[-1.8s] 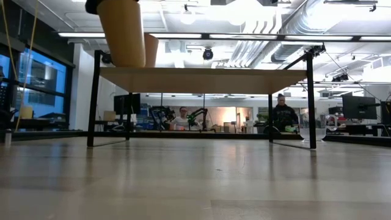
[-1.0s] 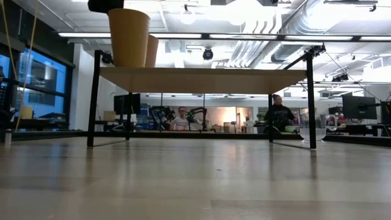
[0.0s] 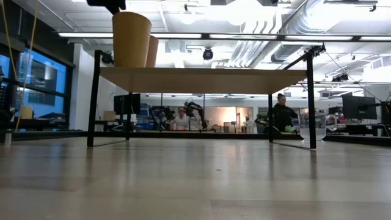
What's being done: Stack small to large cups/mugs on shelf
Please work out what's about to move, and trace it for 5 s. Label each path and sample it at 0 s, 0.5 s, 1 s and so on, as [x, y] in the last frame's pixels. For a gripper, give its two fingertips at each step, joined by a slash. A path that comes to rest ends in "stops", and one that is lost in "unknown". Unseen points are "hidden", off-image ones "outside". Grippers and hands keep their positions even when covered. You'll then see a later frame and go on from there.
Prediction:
clear glass mug: [316, 126] [316, 126] [316, 126] [316, 126] [316, 126] [316, 126] [316, 126] [316, 126] [314, 126] [290, 101] [259, 70]
robot's left gripper: [118, 19]/[122, 11] outside outside outside outside outside outside outside stops
robot's right gripper: outside outside outside outside [293, 58]/[309, 61] [304, 89]/[322, 88] [307, 107]/[324, 103] [310, 117]/[323, 114] [318, 119]/[321, 118] [321, 107]/[321, 107] [285, 56]/[285, 56]

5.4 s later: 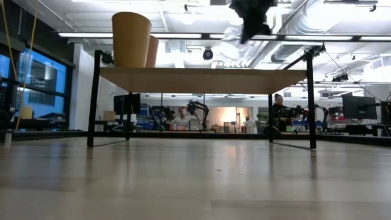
clear glass mug: [235, 45] [221, 51] [219, 49] [228, 44] [272, 42] [262, 56] [259, 57] [259, 57] [259, 57] [244, 56] [230, 56]
robot's right gripper: [239, 43]/[239, 43] [230, 50]/[230, 50] [230, 47]/[230, 47] [241, 44]/[241, 44] [283, 41]/[283, 41] [270, 54]/[270, 54] [267, 55]/[268, 56] [261, 53]/[268, 54] [288, 45]/[289, 45] [272, 60]/[272, 60] [244, 60]/[244, 60]

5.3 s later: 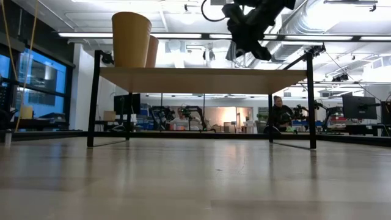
clear glass mug: [221, 56] [222, 56] [222, 56] [221, 55] [208, 54] [188, 52] [179, 54] [176, 55] stops
robot's right gripper: [227, 61]/[227, 61] [225, 34]/[226, 37] [224, 42]/[229, 50] [224, 58]/[228, 63] [211, 47]/[211, 48] [193, 54]/[193, 54] [182, 61]/[182, 61] [180, 59]/[180, 59] [180, 59]/[180, 59] [178, 58]/[182, 60] [178, 59]/[183, 61]

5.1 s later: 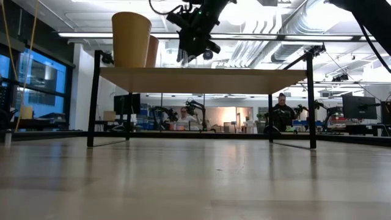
clear glass mug: [176, 56] [181, 55] [239, 33] [258, 30] [255, 35] [239, 47] [226, 54] [227, 55] stops
robot's right gripper: [180, 62]/[184, 64] [187, 62]/[187, 62] [238, 32]/[238, 32] [265, 22]/[265, 22] [236, 39]/[236, 39] [232, 59]/[232, 59] [227, 63]/[227, 63] [230, 64]/[230, 64] [230, 64]/[230, 64] [228, 64]/[232, 65] [244, 5]/[248, 13]

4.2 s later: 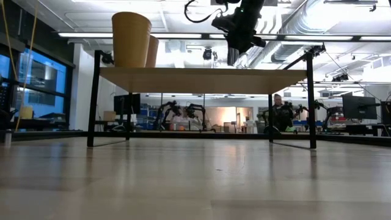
robot's right gripper: [230, 65]/[230, 65] [228, 49]/[233, 52] outside outside outside outside outside outside outside outside outside

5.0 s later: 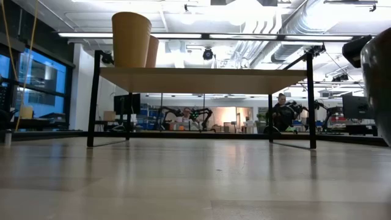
dark green ceramic mug: [388, 87] [373, 53] [267, 26] [198, 35] [183, 50] [183, 52] stops
robot's right gripper: outside outside outside [215, 32]/[215, 33] [203, 44]/[203, 45] [204, 50]/[205, 50] [204, 49]/[207, 52] [206, 46]/[209, 50] [245, 12]/[246, 19] outside outside

